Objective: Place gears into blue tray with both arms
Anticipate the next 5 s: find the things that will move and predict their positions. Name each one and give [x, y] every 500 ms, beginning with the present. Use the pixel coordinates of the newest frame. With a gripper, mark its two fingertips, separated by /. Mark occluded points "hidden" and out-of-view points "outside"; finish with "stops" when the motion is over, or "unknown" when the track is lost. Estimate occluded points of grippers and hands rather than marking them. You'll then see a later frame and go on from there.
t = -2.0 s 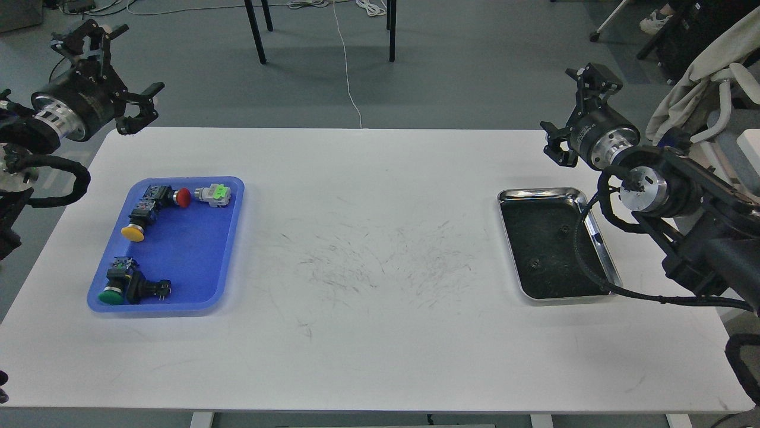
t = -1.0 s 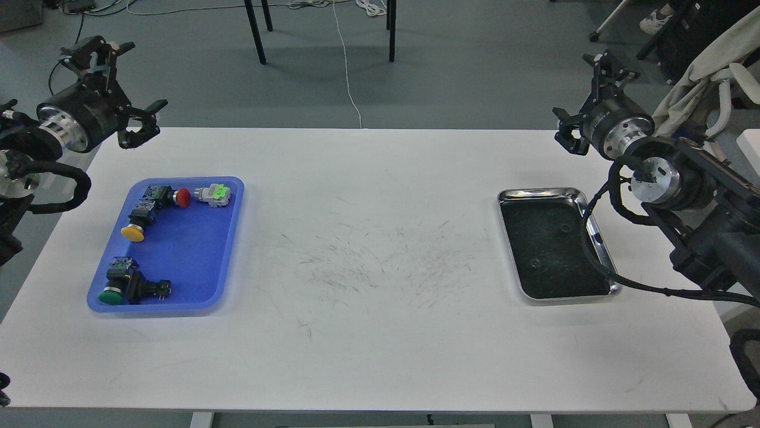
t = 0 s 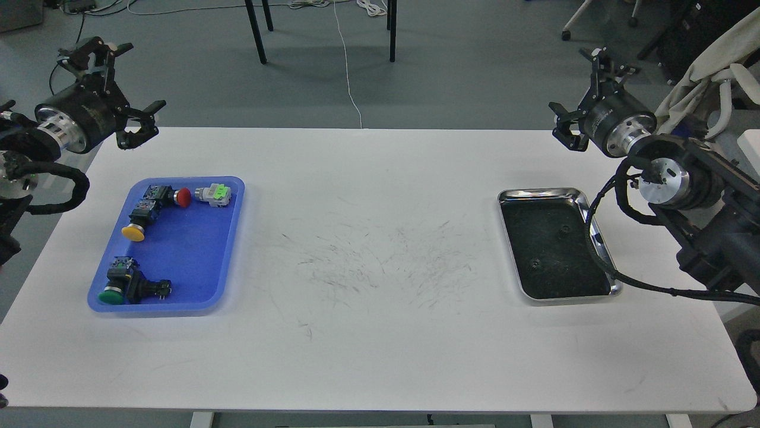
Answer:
robot's left gripper: [131, 49]/[163, 100] [133, 49]/[165, 101] [133, 50]/[165, 102] [116, 48]/[151, 98] [116, 39]/[153, 90] [147, 66]/[177, 114] [160, 74]/[186, 121] [156, 77]/[183, 123] [140, 74]/[168, 121] [139, 72]/[167, 119] [136, 69]/[164, 117]
robot's right gripper: [589, 51]/[559, 100] [585, 51]/[557, 101] [586, 54]/[560, 104] [589, 53]/[562, 103] [592, 63]/[577, 114] [619, 73]/[626, 122] [599, 115]/[634, 144] [589, 173]/[635, 180] [567, 208]/[612, 207] [547, 221]/[589, 218] [538, 233]/[574, 228]

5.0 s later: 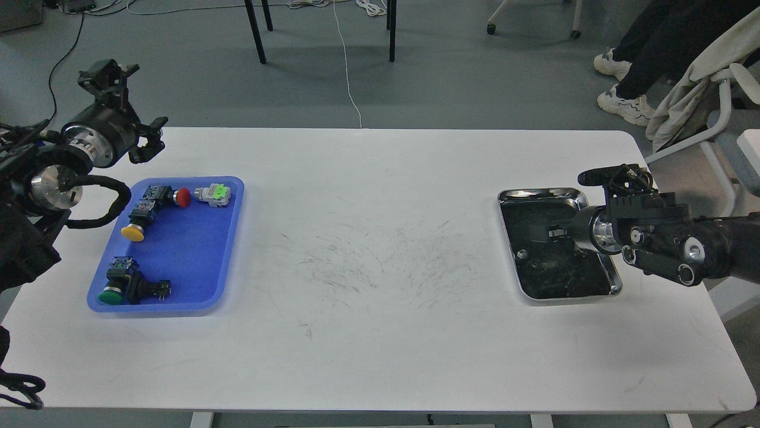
small black gear: [565, 228] [565, 228] [563, 230] [560, 230] [558, 228] [552, 220] [491, 171] [363, 143] [312, 193] [323, 246] [327, 265]
robot's left gripper: [136, 69]/[164, 117] [137, 71]/[165, 118] [138, 72]/[167, 119] [139, 74]/[167, 120] [138, 75]/[166, 121] [138, 76]/[166, 122] [125, 70]/[154, 118] [92, 60]/[123, 110] [69, 50]/[103, 100] [47, 37]/[84, 90] [32, 31]/[70, 85]
robot's right gripper: [537, 232]/[574, 228] [546, 232]/[577, 226] [550, 236]/[575, 231] [553, 236]/[568, 233] [557, 239]/[559, 238] [555, 219]/[556, 219] [488, 151]/[489, 151] [354, 137]/[354, 136] [317, 210]/[317, 210] [327, 246]/[327, 245] [331, 267]/[331, 267]

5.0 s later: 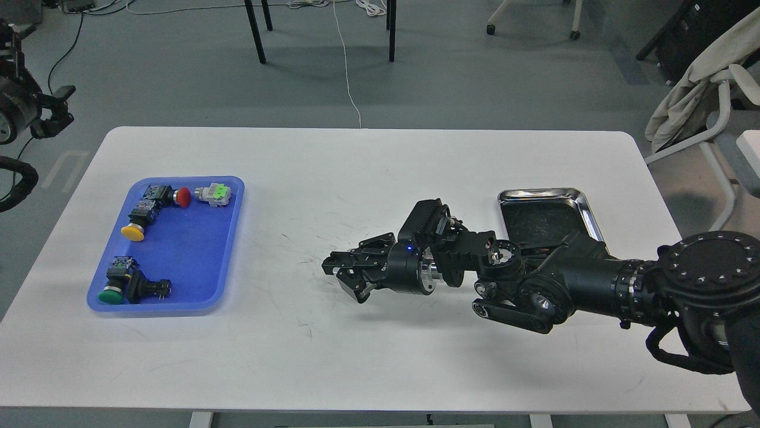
robot's left gripper: [32, 31]/[70, 85] [20, 26]/[60, 81] [12, 22]/[53, 78] [19, 21]/[59, 77] [135, 31]/[151, 86] [270, 98]/[257, 141] [342, 197]/[310, 205] [366, 242]/[336, 224] [358, 263]/[338, 240] [347, 272]/[331, 251] [341, 279]/[328, 262]
robot's right gripper: [331, 267]/[331, 267] [330, 271]/[341, 257] [329, 262]/[344, 243] [333, 130]/[360, 123] outside outside outside outside/[634, 23] outside/[635, 28] outside/[633, 32] outside/[633, 35]

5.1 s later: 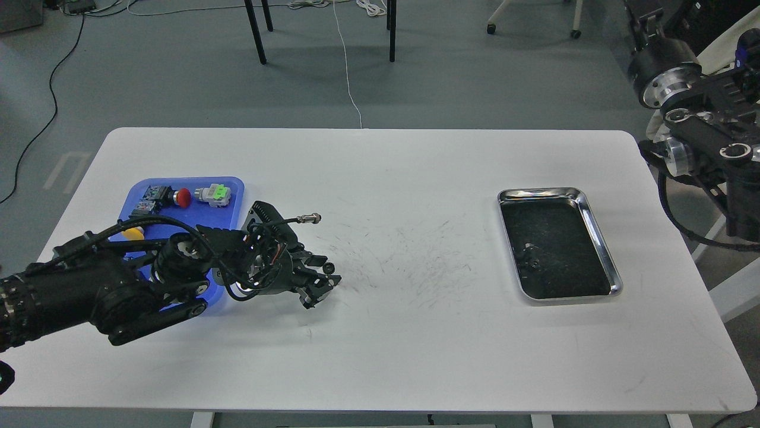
small black gear: [329, 267] [329, 268] [331, 270] [329, 267] [304, 241] [220, 188] [192, 199] [185, 215] [185, 219] [184, 220] [194, 220]
robot's left gripper: [340, 280]/[328, 263] [338, 275]/[327, 262] [333, 274]/[327, 266] [329, 273]/[328, 271] [308, 229]/[306, 227] [213, 185]/[211, 184] [192, 200]/[190, 199] [187, 212]/[184, 211] [187, 217]/[181, 215] [188, 219]/[177, 216] [191, 219]/[173, 214]

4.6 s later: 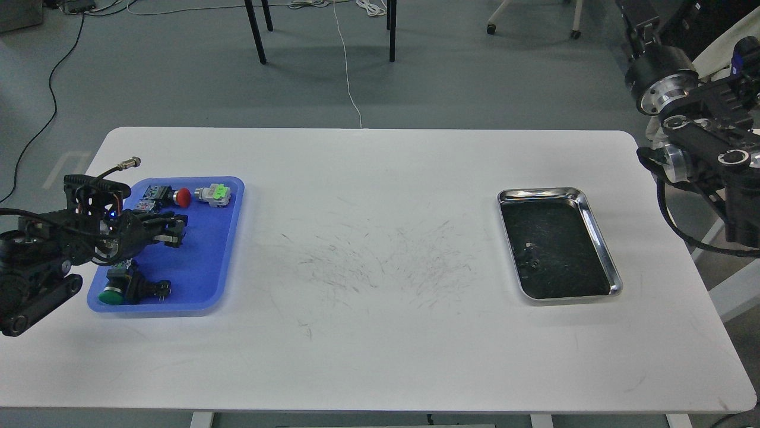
small black gear: [184, 220] [199, 219] [213, 219] [224, 219] stops
robot's left gripper: [189, 219]/[176, 216] [190, 219]/[171, 215] [170, 191]/[147, 190] [125, 90]/[112, 109] outside/[65, 31] outside/[77, 38] [54, 14]/[92, 65] [76, 37]/[113, 85] [71, 37]/[109, 86] [60, 37]/[100, 85] [57, 37]/[96, 86]
robot's right gripper: outside/[629, 42] [625, 1]/[629, 44] [625, 2]/[629, 45] outside/[632, 40] [614, 11]/[623, 54] [576, 100]/[607, 124] [562, 139]/[600, 151] [550, 218]/[587, 204] [540, 250]/[570, 229] [526, 262]/[553, 240] [530, 273]/[554, 252]

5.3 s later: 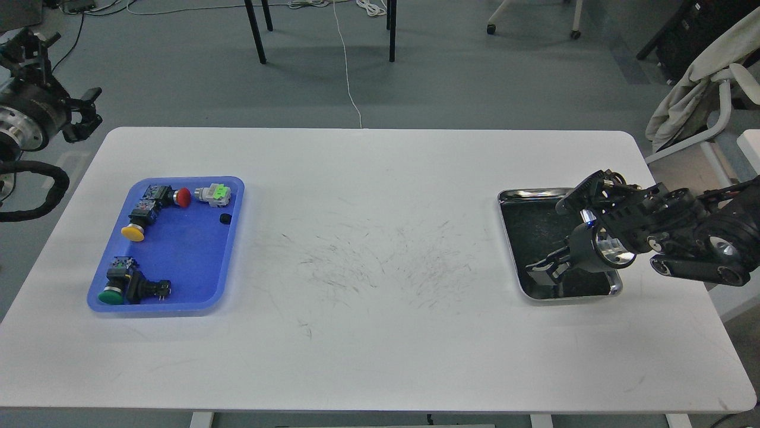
small black gear: [536, 263] [536, 263] [536, 263] [532, 260] [530, 259] [530, 259] [530, 259] [529, 259] [527, 258] [527, 253] [530, 241]
robot's left gripper: [57, 39]/[96, 87] [57, 42]/[96, 90] [54, 45]/[93, 94] [51, 46]/[90, 94] [50, 49]/[89, 97] [50, 49]/[89, 97] [47, 49]/[86, 98] [45, 49]/[84, 98] [46, 54]/[84, 102] stops
robot's right gripper: [535, 273]/[555, 254] [532, 275]/[547, 261] [540, 270]/[547, 263] [544, 256]/[548, 253] [536, 257]/[554, 241] [544, 256]/[563, 240] [522, 253]/[541, 237] [522, 260]/[539, 244] [526, 265]/[538, 254] [531, 262]/[536, 257] [537, 231]/[538, 231]

